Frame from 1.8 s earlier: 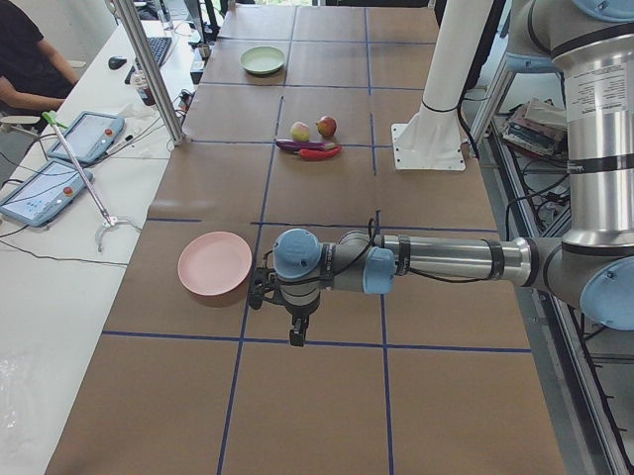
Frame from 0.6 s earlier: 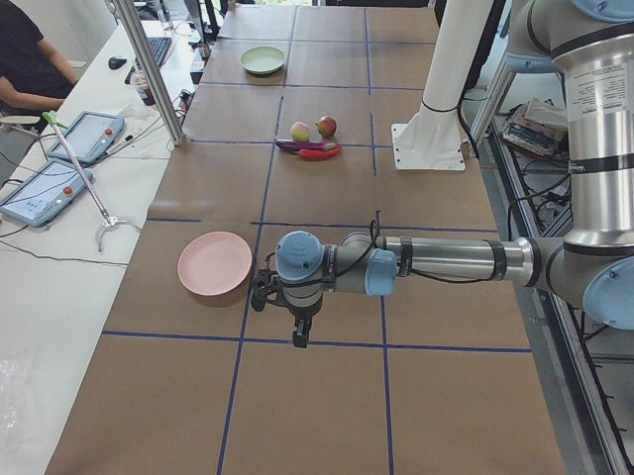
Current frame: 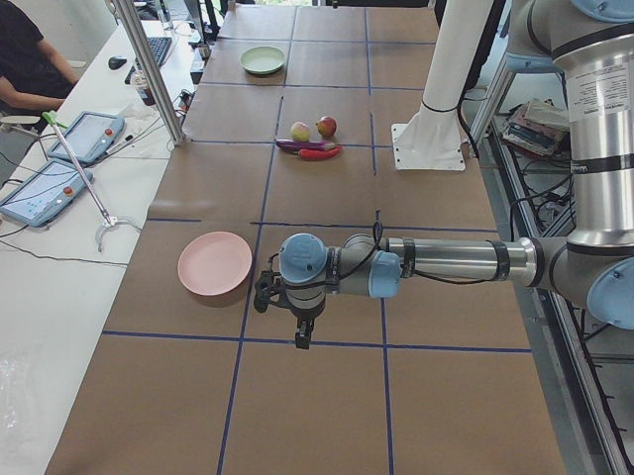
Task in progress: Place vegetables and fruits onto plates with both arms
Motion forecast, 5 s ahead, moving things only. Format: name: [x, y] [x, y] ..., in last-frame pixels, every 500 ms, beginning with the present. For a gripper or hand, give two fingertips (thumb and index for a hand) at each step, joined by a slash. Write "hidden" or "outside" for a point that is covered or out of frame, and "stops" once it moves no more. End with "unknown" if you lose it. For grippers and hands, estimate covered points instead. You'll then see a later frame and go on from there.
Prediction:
red pomegranate: [327, 127] [327, 127] [327, 127] [327, 127] [327, 127] [327, 127] [326, 126] [310, 99] [293, 72] [275, 60] [257, 51]
robot's left gripper: [305, 340]/[312, 305] [305, 339]/[312, 304] [303, 337]/[311, 302] [303, 337]/[311, 302] [304, 337]/[312, 303] [304, 338]/[312, 303] [305, 327]/[312, 292] [299, 261]/[303, 231] [306, 184]/[308, 161] [310, 159]/[312, 140] [316, 155]/[316, 138]
robot's right gripper: [337, 11]/[335, 5] [321, 32]/[321, 27] [315, 71]/[319, 66] [327, 108]/[334, 98] [326, 124]/[332, 111] [322, 132]/[329, 118] [323, 134]/[328, 123] [324, 114]/[329, 105] [295, 80]/[298, 70] [261, 62]/[265, 52] [255, 58]/[260, 48]

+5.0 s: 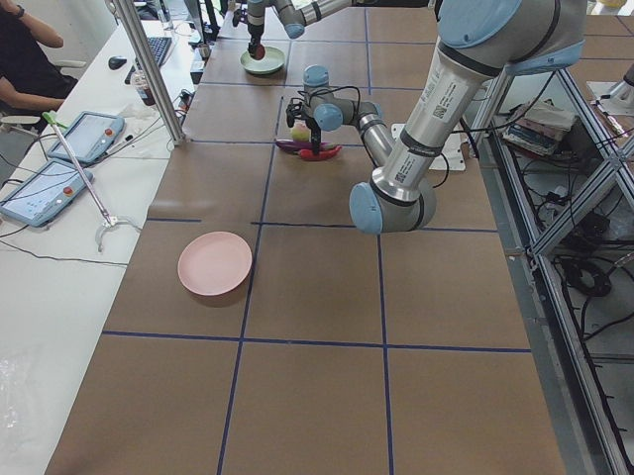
purple eggplant: [305, 145] [305, 145] [305, 145] [305, 145] [305, 145] [291, 138] [269, 144] [229, 176] [205, 209] [190, 244] [181, 266]
human hand on the right: [2, 5]/[1, 0] [2, 5]/[1, 0] [3, 6]/[1, 1] [18, 20]/[15, 18] [39, 39]/[36, 42] [67, 55]/[67, 59] [86, 66]/[89, 70] stops
robot's left gripper: [316, 155]/[316, 138] [315, 151]/[316, 134] [316, 151]/[317, 137] [319, 151]/[320, 140] [319, 153]/[319, 144] [311, 142]/[312, 136] [290, 145]/[290, 138] [252, 175]/[251, 169] [214, 224]/[213, 218] [201, 260]/[200, 254] [201, 270]/[201, 263]
robot's right gripper: [255, 58]/[260, 48] [257, 59]/[261, 49] [258, 59]/[261, 46] [258, 59]/[262, 46] [257, 58]/[261, 46] [258, 56]/[262, 47] [276, 86]/[285, 80] [292, 117]/[304, 111] [293, 130]/[306, 122] [295, 136]/[308, 128] [298, 138]/[308, 131]

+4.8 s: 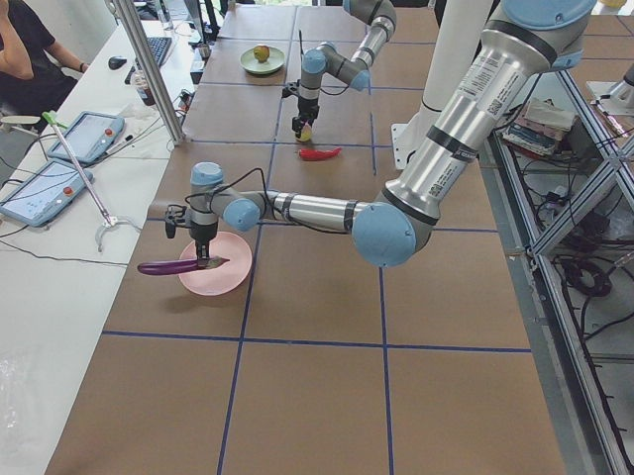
yellow-green peach: [303, 133] [292, 111] [280, 90] [267, 66] [259, 56] [258, 57] [256, 61] stops
red chili pepper: [319, 153] [319, 153] [319, 153] [319, 153] [319, 153] [319, 153] [319, 153] [317, 152] [302, 148] [250, 186] [231, 211]
human hand on the left: [3, 5]/[1, 1] [4, 5]/[1, 1] [5, 6]/[2, 1] [6, 7]/[3, 2] [8, 7]/[4, 2] [22, 11]/[21, 6] [50, 21]/[55, 19] [65, 29]/[69, 28] [7, 6]/[3, 1] stops
robot's left gripper: [201, 269]/[200, 262] [202, 266]/[202, 250] [217, 243]/[216, 220] [246, 198]/[242, 175] [271, 165]/[266, 145] [298, 156]/[293, 138] [309, 159]/[308, 143] [314, 160]/[314, 149] [299, 154]/[299, 149] [249, 189]/[248, 184] [205, 244]/[205, 238]
robot's right gripper: [298, 138]/[308, 131] [293, 131]/[303, 124] [280, 101]/[289, 95] [263, 71]/[270, 63] [257, 60]/[263, 51] [258, 61]/[264, 52] [256, 56]/[263, 46] [256, 42]/[264, 36] [265, 33]/[273, 28] [282, 29]/[290, 24] [295, 26]/[302, 21]

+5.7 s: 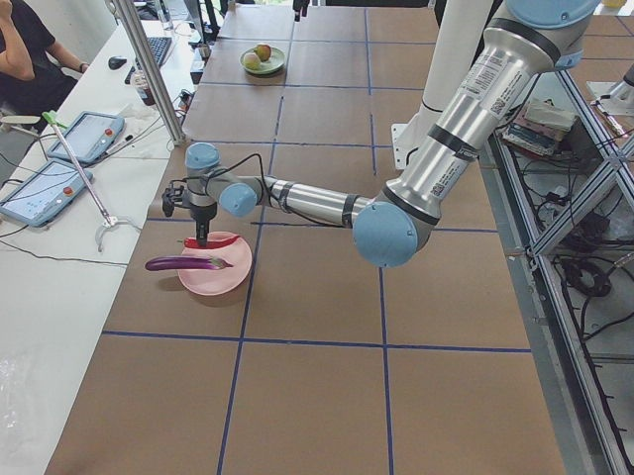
human hand on the left: [6, 6]/[2, 1] [40, 26]/[40, 25] [74, 45]/[78, 49] [85, 55]/[90, 58] [85, 59]/[91, 62] [83, 60]/[89, 64] [82, 64]/[87, 68] [81, 66]/[86, 70] outside outside [81, 65]/[87, 69]
robot's left gripper: [203, 246]/[204, 238] [210, 240]/[212, 217] [245, 240]/[249, 214] [259, 275]/[270, 248] [279, 317]/[294, 287] [300, 330]/[312, 297] [308, 325]/[319, 291] stops
robot's right gripper: [299, 24]/[305, 20] [302, 28]/[308, 23] [315, 23]/[320, 17] [331, 10]/[332, 3] [342, 10]/[340, 3] stops

